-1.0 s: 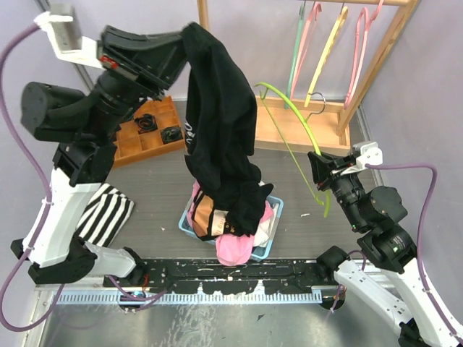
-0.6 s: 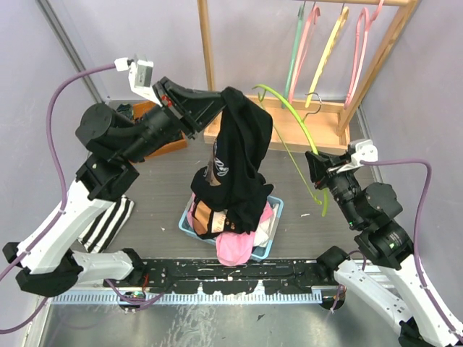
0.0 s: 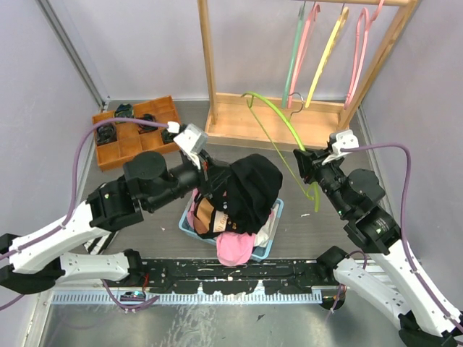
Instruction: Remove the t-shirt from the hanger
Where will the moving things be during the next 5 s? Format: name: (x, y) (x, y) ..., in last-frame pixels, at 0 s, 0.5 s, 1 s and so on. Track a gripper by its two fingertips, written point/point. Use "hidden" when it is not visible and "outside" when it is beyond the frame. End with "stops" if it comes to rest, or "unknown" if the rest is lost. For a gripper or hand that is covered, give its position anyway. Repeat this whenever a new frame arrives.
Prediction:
black t-shirt: (240, 194) (237, 197) (234, 200) (234, 200) (233, 200) (233, 200) (233, 201) (232, 203) stops
lime green hanger: (287, 143) (284, 140) (277, 138) (277, 138) (277, 136) (278, 135) (279, 134) (277, 135) (271, 123) (263, 85) (261, 49)
robot's left gripper: (234, 167)/(234, 167) (210, 183)/(210, 183) (195, 209)/(195, 209) (179, 195)/(196, 202) (172, 188)/(191, 198) (216, 175)/(237, 192) (225, 180)/(248, 198) (219, 199)/(241, 211) (216, 196)/(238, 210) (206, 182)/(228, 198) (198, 178)/(221, 193)
robot's right gripper: (295, 149)/(299, 148) (291, 145)/(295, 144) (286, 143)/(289, 142) (286, 143)/(289, 141) (286, 141)/(289, 140) (287, 141)/(290, 139) (288, 141)/(292, 140) (287, 142)/(291, 141) (280, 131)/(284, 130) (271, 90)/(275, 89) (267, 50)/(271, 50)

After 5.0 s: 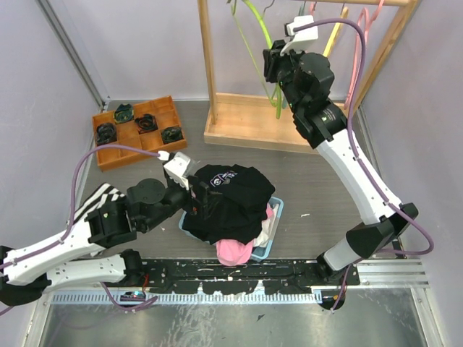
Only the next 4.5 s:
lime green hanger: (261, 49) (263, 37) (263, 40) (263, 47) (264, 50) (263, 48) (258, 47) (260, 47) stops
yellow hanger: (326, 56) (326, 56) (326, 56) (328, 56) (330, 56) (332, 56) (333, 56) stops
robot's left gripper: (198, 179)/(222, 193) (195, 177)/(219, 191) (194, 175)/(219, 189) (205, 165)/(230, 180) (207, 153)/(234, 167) (180, 129)/(208, 133) (168, 135)/(196, 136) (166, 138)/(193, 139) stops
robot's right gripper: (266, 51)/(270, 50) (268, 41)/(272, 40) (260, 45)/(263, 45) (262, 57)/(276, 57) (275, 58)/(296, 56) (297, 90)/(319, 87) (299, 135)/(319, 134) (294, 145)/(314, 144) stops

